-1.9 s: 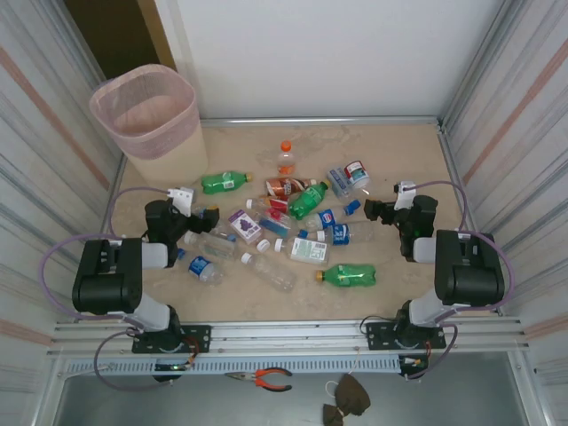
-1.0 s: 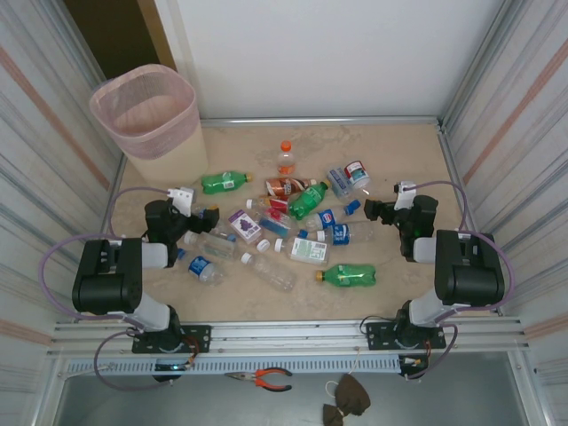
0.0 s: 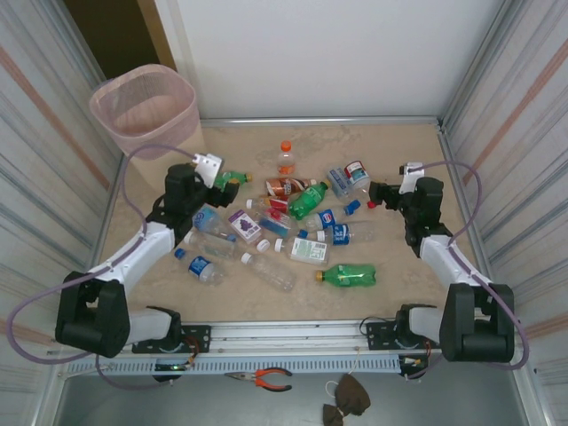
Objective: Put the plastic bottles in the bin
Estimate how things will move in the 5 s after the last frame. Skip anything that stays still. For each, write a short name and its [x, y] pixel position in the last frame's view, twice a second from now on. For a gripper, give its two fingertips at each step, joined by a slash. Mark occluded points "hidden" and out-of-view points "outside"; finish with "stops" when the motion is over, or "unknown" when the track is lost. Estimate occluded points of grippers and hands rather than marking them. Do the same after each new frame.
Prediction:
cream bin with pink liner: [154, 128] [154, 128] [154, 128] [155, 128] [140, 142] [142, 149] [144, 155] [143, 159] [154, 156] stops
green bottle with yellow cap: [225, 182] [225, 182] [225, 182] [225, 182] [227, 187] [231, 194] stops
robot's left gripper: [205, 168]/[234, 181] [206, 104]/[232, 110] [190, 81]/[209, 83] [195, 96]/[201, 97] [183, 119]/[186, 120] [181, 148]/[183, 149] [179, 165]/[181, 166] [178, 167]/[181, 169] [170, 159]/[179, 167] [166, 137]/[185, 150] [194, 174]/[214, 181]
robot's right gripper: [376, 181]/[405, 181] [381, 166]/[408, 168] [379, 171]/[405, 174] [378, 172]/[404, 174] [374, 170]/[400, 172] [368, 171]/[393, 172] [366, 169]/[392, 170] [365, 169]/[391, 170] [365, 164]/[391, 165] [366, 164]/[392, 165] [345, 203]/[371, 198]

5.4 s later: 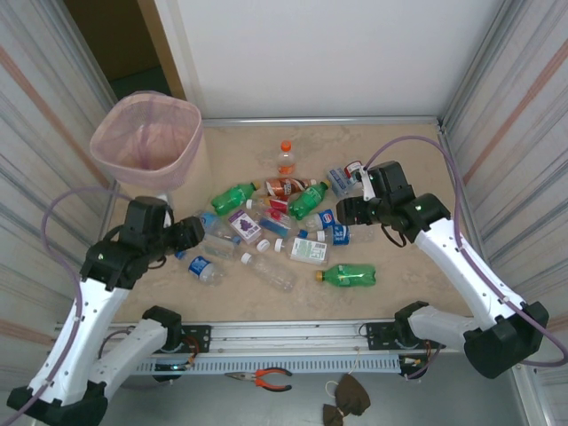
small clear bottle with blue cap: [201, 267] [201, 267] [200, 268] [198, 269] [189, 254] [172, 203] [159, 143] [153, 135] [151, 151] hidden hidden
robot's left gripper: [178, 234]/[200, 227] [180, 276]/[198, 261] [190, 276]/[207, 258] [195, 279]/[207, 264] [187, 268]/[199, 254] [171, 212]/[185, 206] [155, 139]/[173, 141] [147, 132]/[162, 137] [141, 160]/[154, 162] [144, 182]/[158, 183] [140, 188]/[160, 189]
robot's right gripper: [342, 210]/[367, 206] [340, 216]/[365, 212] [341, 215]/[366, 210] [342, 214]/[368, 209] [344, 212]/[370, 208] [344, 206]/[370, 201] stops

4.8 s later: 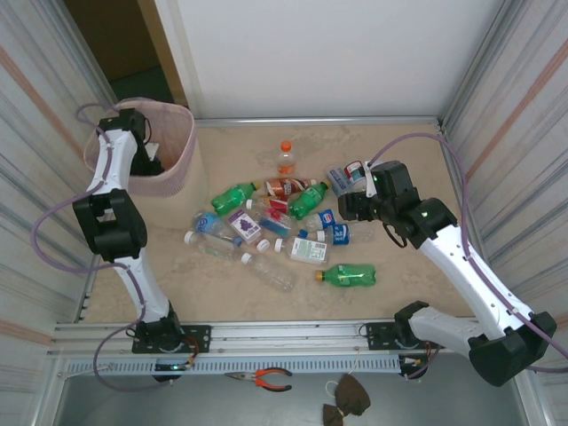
large green bottle with yellow cap: [348, 275] [348, 275] [348, 275] [348, 275] [348, 275] [348, 275] [348, 274] [357, 273] [377, 244] [368, 210] [351, 190]
robot's left gripper: [143, 187]/[157, 188] [141, 187]/[164, 188] [137, 161]/[162, 160] [136, 145]/[162, 144] [154, 156]/[177, 155] [161, 158]/[183, 157] [161, 157]/[182, 156] [167, 155]/[186, 154] [220, 143]/[236, 150] [299, 169]/[305, 191] [340, 193]/[341, 219]
robot's right gripper: [344, 202]/[371, 197] [344, 202]/[371, 198] [347, 206]/[373, 201] [348, 217]/[375, 214] [356, 243]/[380, 263] [356, 259]/[365, 292] [358, 261]/[361, 285] [369, 260]/[371, 281] [388, 223]/[397, 241] [366, 190]/[381, 193] [348, 176]/[359, 172]

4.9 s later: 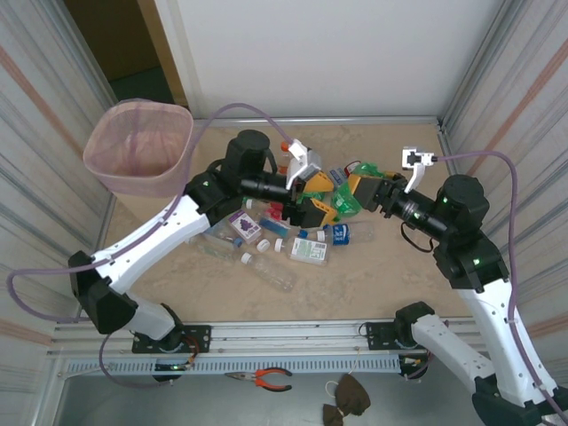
cream bin with pink liner: [148, 164] [148, 164] [148, 164] [148, 164] [148, 164] [148, 164] [148, 164] [149, 165] [149, 167] [151, 172] [152, 177]
large green bottle with yellow cap: [353, 191] [342, 187] [342, 187] [312, 168] [218, 120] [190, 136] [162, 153] [166, 165] hidden hidden hidden
robot's left gripper: [333, 189]/[335, 215] [348, 192]/[349, 214] [351, 194]/[351, 214] [321, 169]/[328, 190] [197, 107]/[218, 119] [142, 121]/[164, 124] [159, 162]/[177, 163] [168, 185]/[185, 185] [166, 179]/[186, 177] [156, 157]/[173, 154] [150, 142]/[165, 141]
robot's right gripper: [352, 177]/[364, 174] [338, 179]/[349, 173] [340, 180]/[355, 174] [348, 178]/[369, 171] [344, 174]/[369, 168] [340, 171]/[365, 166] [342, 169]/[367, 164] [338, 169]/[363, 165] [326, 181]/[351, 176] [280, 209]/[302, 195] [246, 243]/[262, 222]

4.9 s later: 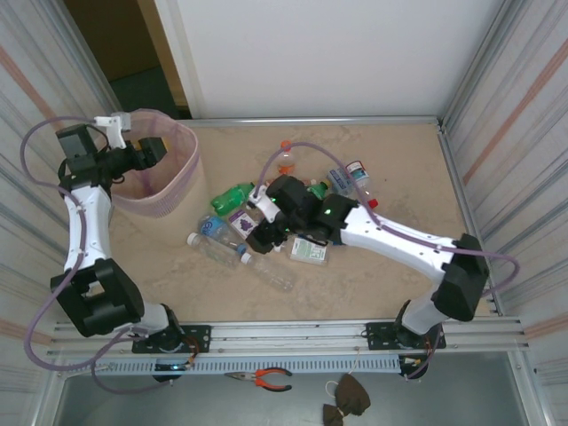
clear square bottle with white cap: [214, 249] [214, 249] [214, 249] [214, 249] [214, 249] [214, 249] [214, 249] [215, 248] [216, 246] [218, 243] [246, 204]
robot's left gripper: [152, 143]/[167, 142] [143, 135]/[157, 136] [145, 134]/[160, 137] [162, 129]/[183, 140] [167, 147]/[187, 155] [163, 148]/[185, 155] [158, 153]/[181, 158] [159, 154]/[180, 157] [159, 154]/[180, 157] [163, 155]/[183, 158] [190, 144]/[208, 153]
robot's right gripper: [251, 238]/[268, 218] [229, 255]/[242, 235] [214, 199]/[231, 189] [202, 183]/[219, 175] [194, 169]/[209, 163] [207, 196]/[222, 186] [214, 254]/[229, 235] [222, 263]/[236, 244] [224, 266]/[234, 251] [225, 264]/[233, 253] [249, 223]/[260, 216]

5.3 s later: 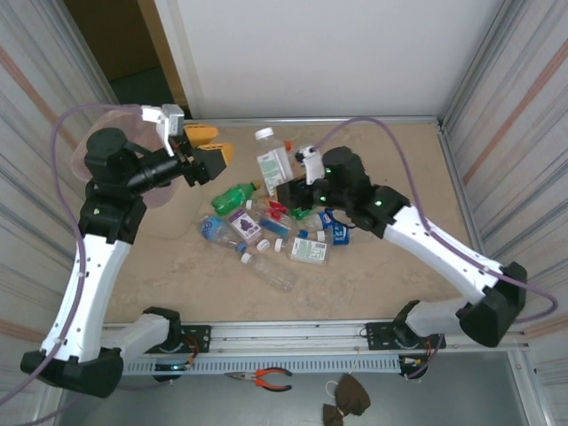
cream bin with pink liner: [142, 171] [142, 171] [142, 171] [142, 171] [142, 171] [142, 171] [142, 171] [140, 171] [137, 170] [134, 170] [130, 168]
clear square bottle with white cap: [274, 166] [298, 142] [294, 166] [288, 176] [286, 173] [260, 154] [169, 118] hidden hidden hidden hidden
robot's left gripper: [217, 132]/[232, 148] [258, 126]/[262, 155] [281, 144]/[276, 179] [288, 157]/[283, 183] [287, 161]/[284, 181] [261, 135]/[266, 151] [163, 105]/[178, 111] [125, 136]/[134, 128] [143, 155]/[149, 144] [156, 170]/[160, 159] [157, 172]/[162, 154]
robot's right gripper: [276, 189]/[286, 184] [298, 169]/[306, 157] [297, 191]/[300, 173] [290, 201]/[293, 181] [289, 202]/[293, 180] [297, 204]/[309, 170] [299, 201]/[315, 168] [295, 201]/[311, 169] [299, 201]/[315, 170] [303, 201]/[321, 171] [307, 200]/[326, 171]

